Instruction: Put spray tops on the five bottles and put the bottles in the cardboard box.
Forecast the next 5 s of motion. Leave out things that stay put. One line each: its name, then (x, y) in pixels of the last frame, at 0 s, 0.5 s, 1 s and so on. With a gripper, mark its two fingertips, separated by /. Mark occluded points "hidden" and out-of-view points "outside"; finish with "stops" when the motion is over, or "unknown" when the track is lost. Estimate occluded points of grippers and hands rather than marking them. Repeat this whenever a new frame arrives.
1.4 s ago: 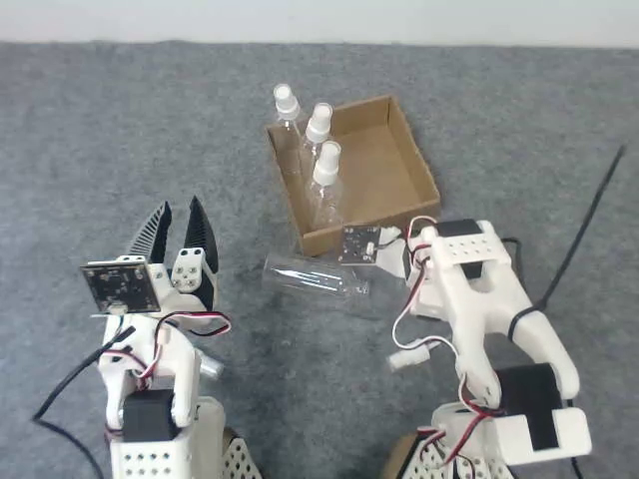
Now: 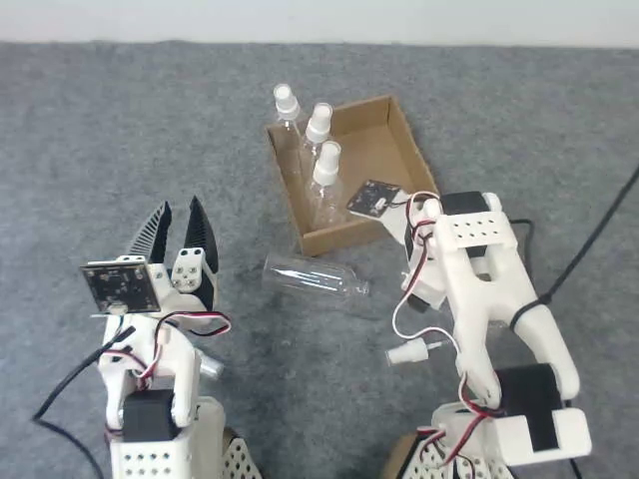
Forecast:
left gripper: (167, 201)/(195, 196) (167, 201)/(195, 196) (167, 201)/(195, 196) (167, 201)/(195, 196) (167, 201)/(195, 196) (167, 201)/(195, 196) (156, 208)/(186, 202) (157, 216)/(193, 212) (172, 219)/(215, 218) (181, 220)/(224, 223) (193, 246)/(235, 259)
right gripper: (423, 306)/(446, 269) (408, 303)/(436, 267) (392, 299)/(426, 264) (382, 297)/(421, 263) (377, 297)/(419, 263) (371, 288)/(418, 258) stops

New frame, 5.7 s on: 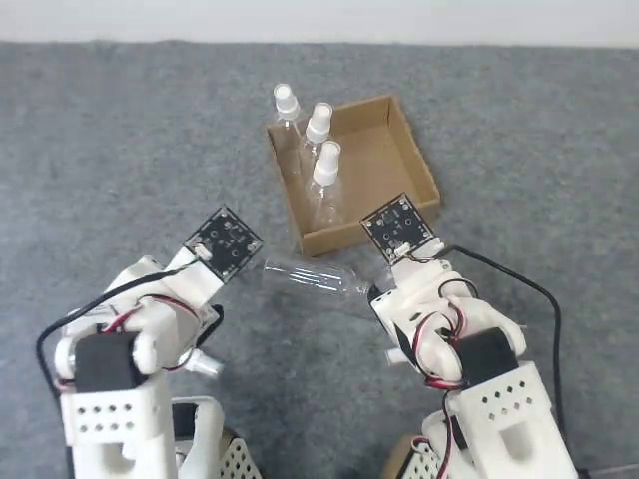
white spray top with dip tube: (195, 361) (195, 361) (195, 361) (195, 361) (195, 361) (195, 361) (195, 361) (195, 361) (195, 361) (197, 345) (199, 336)
left gripper: (187, 285)/(220, 310) (173, 309)/(203, 337) (177, 333)/(203, 365) (186, 338)/(203, 374) (190, 341)/(202, 380) (180, 317)/(203, 348) (177, 324)/(199, 356) (185, 331)/(200, 366) (194, 337)/(202, 376) (194, 324)/(206, 359) (200, 319)/(212, 347)

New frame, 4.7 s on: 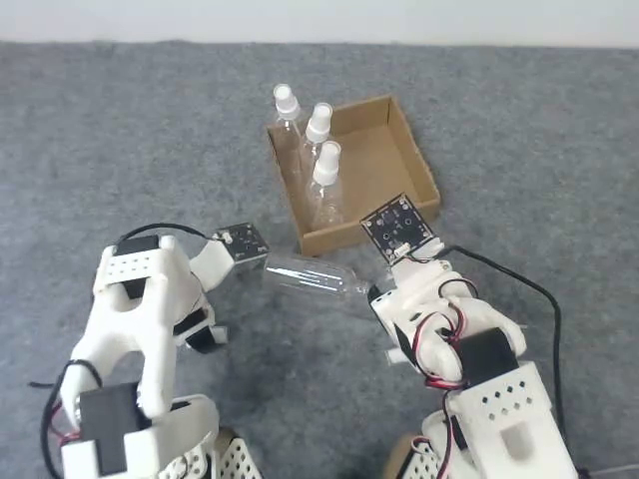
white spray top with dip tube: (198, 338) (200, 335) (200, 334) (196, 332) (187, 323) (177, 311) (171, 302) (165, 294) (163, 290) stops
left gripper: (195, 319)/(208, 352) (203, 319)/(215, 344) (208, 318)/(219, 338) (205, 316)/(216, 335) (196, 307)/(206, 325) (183, 294)/(194, 311) (177, 285)/(190, 300) (172, 276)/(186, 290) (170, 272)/(185, 285) (170, 271)/(185, 284) (169, 269)/(186, 280)

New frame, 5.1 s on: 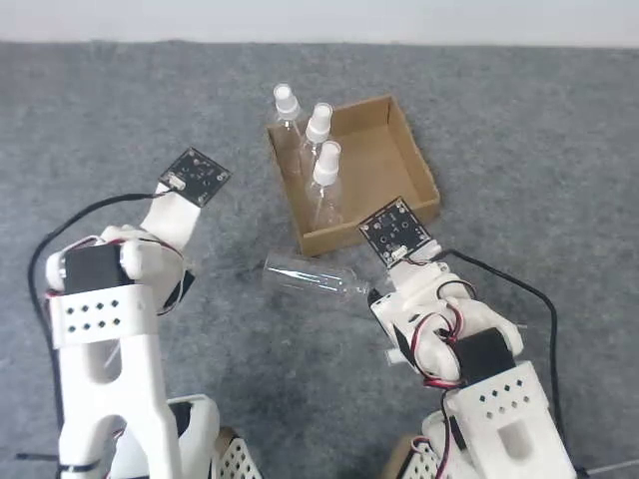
white spray top with dip tube: (161, 287) hidden hidden (204, 210) (208, 183) (211, 155) (212, 152) (211, 161) (208, 183) (205, 205) (217, 221)
clear plastic bottle: (409, 299) (409, 299) (409, 299) (409, 299) (404, 290) (399, 278) (393, 274) (380, 277) (355, 287) (330, 297) (326, 300)
left gripper: (169, 268)/(186, 279) (164, 256)/(183, 263) (181, 226)/(201, 229) (192, 187)/(217, 189) (195, 153)/(220, 150) (193, 125)/(218, 118) (192, 122)/(217, 114) (188, 132)/(214, 124) (180, 155)/(207, 148) (172, 179)/(200, 173) (185, 197)/(214, 193)
right gripper: (371, 289)/(417, 260) (371, 289)/(417, 260) (371, 289)/(417, 260) (371, 289)/(417, 260) (368, 276)/(414, 251) (365, 260)/(411, 239) (359, 256)/(405, 237) (344, 260)/(388, 240) (317, 274)/(357, 247) (291, 287)/(326, 254) (283, 292)/(315, 257)

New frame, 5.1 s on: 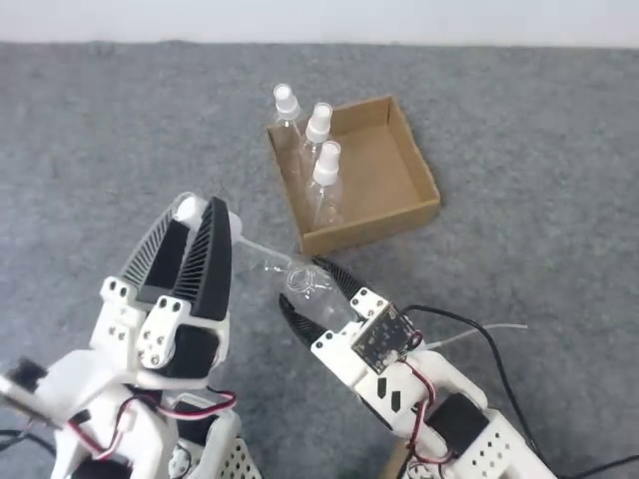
white spray top with dip tube: (218, 224) (228, 223) (227, 224) (215, 235) (225, 237) (243, 242) (274, 251) (282, 256) (291, 268) (295, 273) (295, 273)
left gripper: (186, 201)/(215, 197) (199, 199)/(229, 195) (199, 201)/(229, 198) (182, 210)/(213, 207) (195, 209)/(226, 207) (217, 212)/(247, 211) (253, 220)/(280, 221) (261, 225)/(292, 227) (257, 229)/(304, 241) (232, 225)/(286, 234) (213, 220)/(265, 222)

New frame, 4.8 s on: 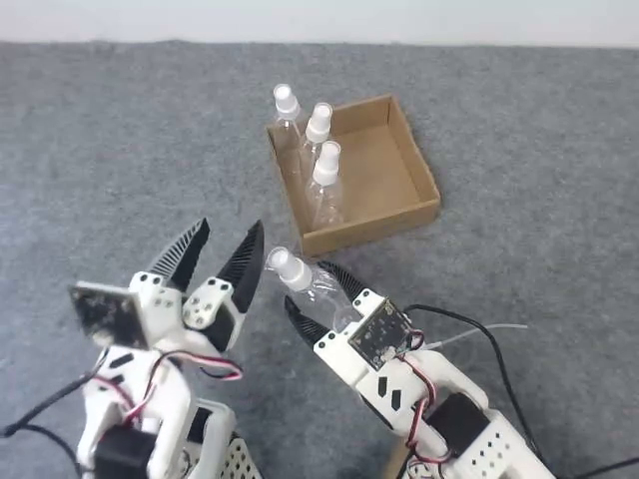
white spray top with dip tube: (295, 273) (297, 273) (312, 284) (333, 285) (349, 272) (358, 266) (374, 253) (394, 219) (409, 178) (401, 146) (394, 121)
clear plastic bottle: (327, 302) (329, 303) (329, 300) (337, 291) (352, 279) (361, 273) (374, 259) (393, 228) (412, 194) (404, 172) (397, 152)
left gripper: (206, 219)/(261, 220) (224, 223)/(273, 225) (250, 231)/(298, 241) (233, 233)/(281, 242) (166, 238)/(212, 232) (136, 255)/(172, 245) (136, 255)/(153, 250) (136, 255)/(153, 250) (136, 255)/(154, 250) (134, 255)/(160, 247) (134, 255)/(163, 246)
right gripper: (286, 295)/(318, 262) (287, 296)/(318, 262) (287, 295)/(319, 262) (300, 286)/(334, 256) (320, 271)/(356, 245) (329, 264)/(366, 240) (343, 249)/(382, 227) (361, 212)/(404, 191) (379, 173)/(424, 155) (374, 150)/(419, 135) (370, 131)/(415, 118)

